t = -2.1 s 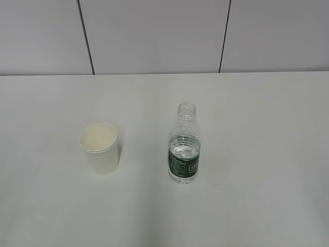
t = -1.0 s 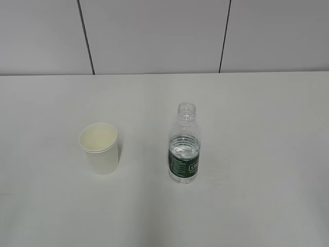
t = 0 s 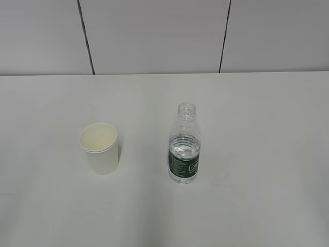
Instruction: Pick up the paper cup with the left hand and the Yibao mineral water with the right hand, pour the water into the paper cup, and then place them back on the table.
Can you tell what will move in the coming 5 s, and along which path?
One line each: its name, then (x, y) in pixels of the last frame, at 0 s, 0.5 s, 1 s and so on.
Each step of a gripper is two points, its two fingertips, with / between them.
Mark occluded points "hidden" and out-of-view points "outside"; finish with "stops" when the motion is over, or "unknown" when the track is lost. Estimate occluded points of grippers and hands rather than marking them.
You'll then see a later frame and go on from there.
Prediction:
robot's left gripper: outside outside outside outside outside/(10, 105) (8, 146)/(35, 152) (42, 170)/(63, 180) (53, 174)/(71, 189) (72, 149)/(89, 164) (76, 155)/(95, 173) (84, 144)/(102, 161)

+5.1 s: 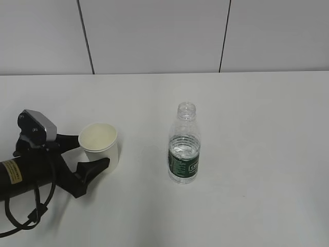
white paper cup: (100, 149) (100, 148) (100, 148) (100, 148) (100, 148) (100, 148) (100, 148) (100, 148) (100, 148) (102, 149) (106, 143)
robot's left gripper: (85, 144)/(103, 160) (95, 147)/(112, 164) (98, 140)/(115, 156) (99, 146)/(115, 162) (99, 147)/(114, 162) (100, 148)/(114, 162) (100, 148)/(114, 162) (99, 147)/(114, 161) (100, 148)/(113, 160) (101, 149)/(113, 160) (107, 142)/(118, 154)

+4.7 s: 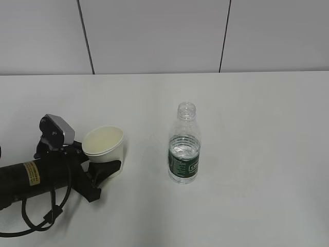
white paper cup: (104, 151) (106, 139) (106, 138) (107, 139) (106, 138) (106, 138) (105, 137) (105, 137) (104, 135) (103, 138) (103, 138)
robot's left gripper: (105, 152)/(116, 164) (109, 139)/(119, 152) (109, 139)/(120, 152) (110, 139)/(120, 153) (108, 138)/(119, 151) (108, 138)/(119, 151) (108, 138)/(119, 151) (108, 137)/(119, 150) (107, 136)/(118, 149) (106, 137)/(117, 149) (105, 139)/(116, 151)
robot's right gripper: outside outside outside outside outside (328, 65)/outside (281, 96)/(312, 84) (260, 137)/(286, 126) (234, 162)/(254, 145) (217, 161)/(233, 139) (209, 161)/(222, 142)

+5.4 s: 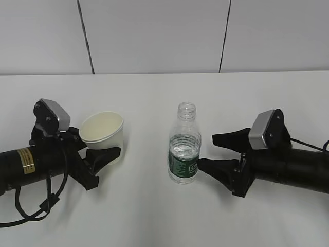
white paper cup: (103, 138) (103, 138) (102, 138) (102, 137) (103, 137) (107, 139) (125, 147) (141, 152) (150, 150) (162, 156) (162, 155)
clear water bottle with green label: (185, 146) (185, 144) (186, 142) (186, 140) (187, 138) (188, 137) (190, 134) (192, 131) (195, 123) (198, 115) (199, 112)
robot's left gripper: (105, 139)/(116, 151) (104, 138)/(116, 151) (104, 138)/(115, 150) (104, 138)/(115, 150) (104, 138)/(115, 150) (107, 137)/(118, 150) (124, 155)/(132, 171) (140, 153)/(149, 169) (148, 148)/(156, 165) (163, 152)/(171, 169) (164, 150)/(172, 167)
robot's right gripper: (202, 163)/(214, 143) (183, 165)/(196, 141) (181, 168)/(194, 148) (180, 162)/(192, 143) (180, 161)/(191, 145) (182, 157)/(192, 144) (185, 152)/(195, 140) (187, 150)/(198, 136) (191, 143)/(202, 128) (197, 129)/(208, 113) (199, 126)/(209, 108)

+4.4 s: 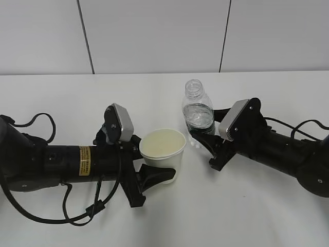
clear water bottle with green label: (198, 115) (199, 113) (199, 110) (199, 108) (197, 106) (195, 107) (195, 109) (195, 109) (195, 109) (194, 105) (194, 105)
robot's right gripper: (195, 131)/(207, 115) (199, 126)/(210, 108) (199, 125)/(209, 106) (199, 122)/(208, 103) (199, 119)/(207, 99) (199, 116)/(207, 96) (200, 116)/(206, 96) (202, 115)/(206, 95) (203, 114)/(206, 94) (203, 106)/(206, 87) (204, 105)/(205, 87)

